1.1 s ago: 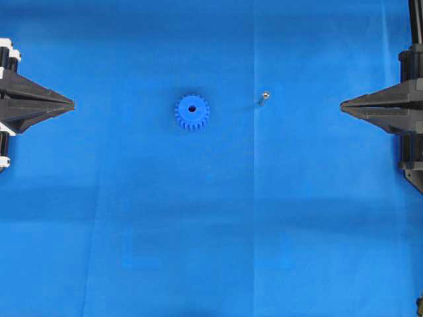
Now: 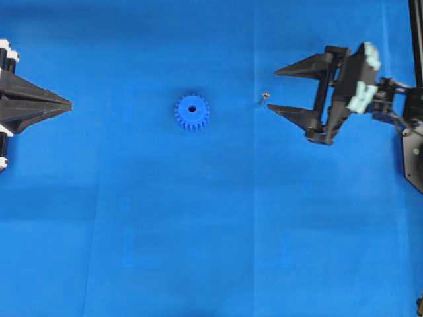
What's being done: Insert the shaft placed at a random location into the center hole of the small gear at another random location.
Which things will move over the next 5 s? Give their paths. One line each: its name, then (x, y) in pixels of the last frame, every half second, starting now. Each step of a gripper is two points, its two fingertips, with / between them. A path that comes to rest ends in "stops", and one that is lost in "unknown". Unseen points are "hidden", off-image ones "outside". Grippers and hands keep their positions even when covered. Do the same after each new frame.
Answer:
small metal shaft: (264, 98) (264, 98) (265, 96) (266, 96) (269, 91) (234, 94) (197, 99) (193, 101) (191, 103) (190, 100) (187, 98)
robot's right gripper: (271, 106)/(279, 75) (259, 106)/(271, 79) (264, 96)/(265, 92) (264, 95)/(265, 91) (268, 90)/(269, 86) (230, 95)/(231, 92) (189, 99)/(190, 95) (189, 101)/(190, 97) (188, 105)/(189, 101) (185, 98)/(186, 94) (181, 99)/(182, 95)

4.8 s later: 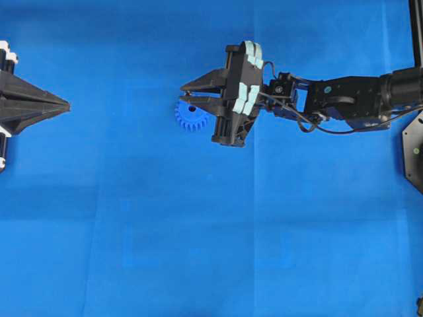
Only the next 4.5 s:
small metal shaft: (188, 97) (188, 102) (190, 107) stops
robot's right gripper: (183, 97)/(184, 94) (183, 103)/(184, 100) (185, 107)/(186, 103) (187, 111)/(188, 107) (188, 111)/(189, 108) (184, 124)/(195, 90) (191, 110)/(201, 73) (203, 106)/(213, 67) (242, 114)/(251, 75) (264, 115)/(271, 75)

